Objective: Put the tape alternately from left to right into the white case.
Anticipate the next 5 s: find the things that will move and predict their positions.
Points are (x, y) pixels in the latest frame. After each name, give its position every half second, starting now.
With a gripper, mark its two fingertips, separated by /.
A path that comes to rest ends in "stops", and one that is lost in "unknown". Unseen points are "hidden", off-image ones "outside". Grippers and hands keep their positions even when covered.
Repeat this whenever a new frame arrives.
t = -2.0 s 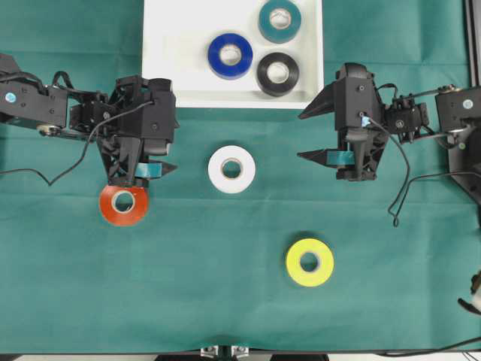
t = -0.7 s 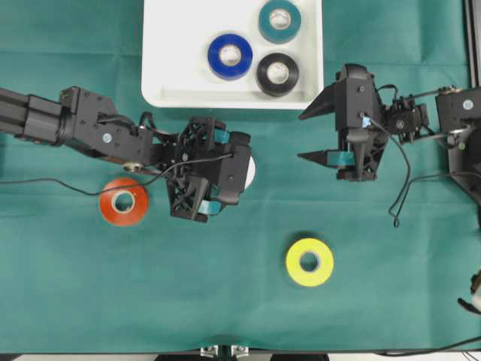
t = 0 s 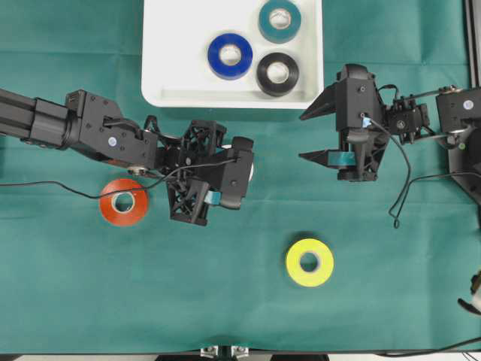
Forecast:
white tape roll: (230, 168) (221, 165) hidden hidden hidden (184, 31) stops
robot's left gripper: (230, 183)/(230, 187) (221, 181)/(220, 185) (203, 143)/(203, 148) (193, 82)/(192, 86) (185, 43)/(186, 47) (187, 30)/(187, 36) (185, 8)/(187, 55) (186, 19)/(187, 66) (185, 81)/(180, 127) (176, 129)/(171, 175) (175, 130)/(169, 177)

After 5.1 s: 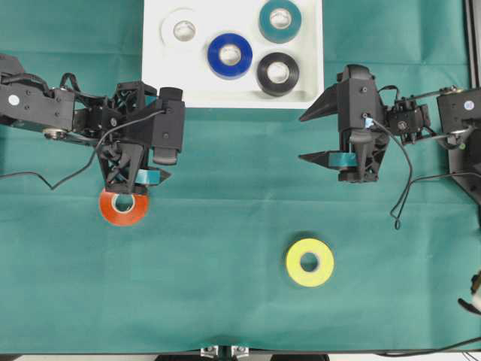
yellow tape roll: (310, 262) (310, 262) (310, 262) (310, 262) (310, 262) (304, 258) (277, 218) (254, 154) (234, 105) (218, 86) (203, 67)
robot's right gripper: (302, 160)/(305, 117) (312, 207)/(308, 163) (319, 249)/(312, 205) (309, 267)/(303, 224) (308, 267)/(303, 226) (301, 250)/(300, 235) (271, 212)/(270, 196) (250, 143)/(252, 127) (226, 81)/(229, 65) (201, 48)/(206, 33) (192, 47)/(196, 33)

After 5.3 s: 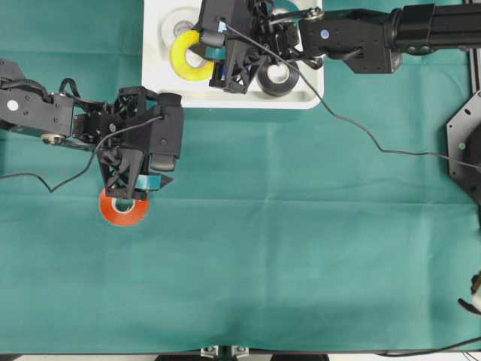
yellow tape roll: (193, 56) (185, 56) (179, 56) stops
robot's left gripper: (177, 135)/(171, 182) (177, 135)/(171, 181) (178, 135)/(171, 182) (178, 136)/(171, 182) (178, 136)/(171, 182) (178, 136)/(171, 182) (173, 146)/(167, 192) (145, 165)/(142, 210) (124, 169)/(122, 213) (126, 164)/(125, 207) (126, 177)/(126, 193)
robot's right gripper: (191, 47)/(196, 33) (187, 62)/(200, 18) (189, 66)/(201, 22) (207, 109)/(214, 63) (233, 162)/(232, 115) (253, 191)/(248, 145) stops

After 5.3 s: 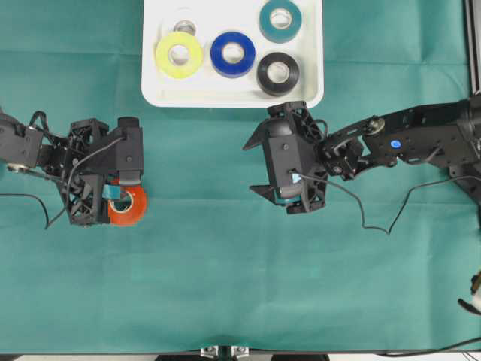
red tape roll: (123, 202) (135, 194) (146, 150) (171, 90) (203, 35) (222, 13) (227, 17) stops
robot's left gripper: (126, 183)/(126, 186) (136, 182)/(136, 186) (142, 147)/(143, 151) (172, 68)/(172, 72) (206, 9)/(207, 13) outside outside/(222, 12) outside/(210, 31) (194, 61)/(189, 102) (188, 121)/(180, 162) (184, 127)/(176, 167)

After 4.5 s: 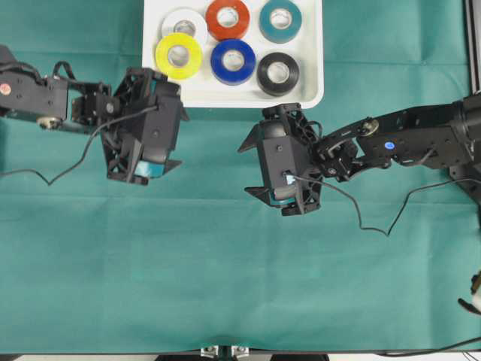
robot's left gripper: (189, 119)/(181, 160) (184, 127)/(176, 167) (174, 126)/(166, 167) (158, 124)/(150, 165) (147, 123)/(139, 164) (130, 119)/(122, 161) (110, 116)/(104, 159) (90, 112)/(85, 156) (68, 109)/(62, 154) (55, 99)/(53, 144) (55, 99)/(53, 141)
robot's right gripper: (248, 194)/(243, 148) (248, 194)/(243, 148) (262, 183)/(259, 135) (277, 180)/(274, 131) (293, 176)/(290, 127) (314, 172)/(313, 122) (346, 163)/(346, 114) (381, 151)/(381, 102) (393, 141)/(396, 93) (393, 142)/(397, 96) (393, 143)/(398, 98)

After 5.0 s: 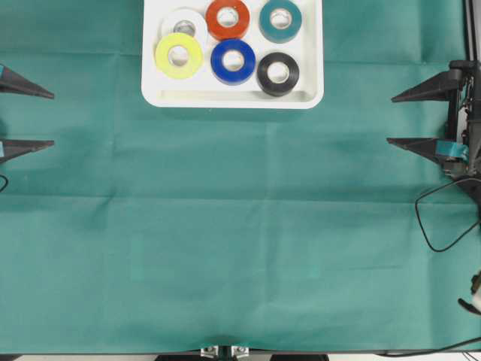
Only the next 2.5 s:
robot's left gripper: (55, 99)/(53, 141) (55, 99)/(53, 142) (51, 96)/(50, 139) (47, 93)/(45, 137) (46, 92)/(45, 136) (45, 88)/(45, 133)

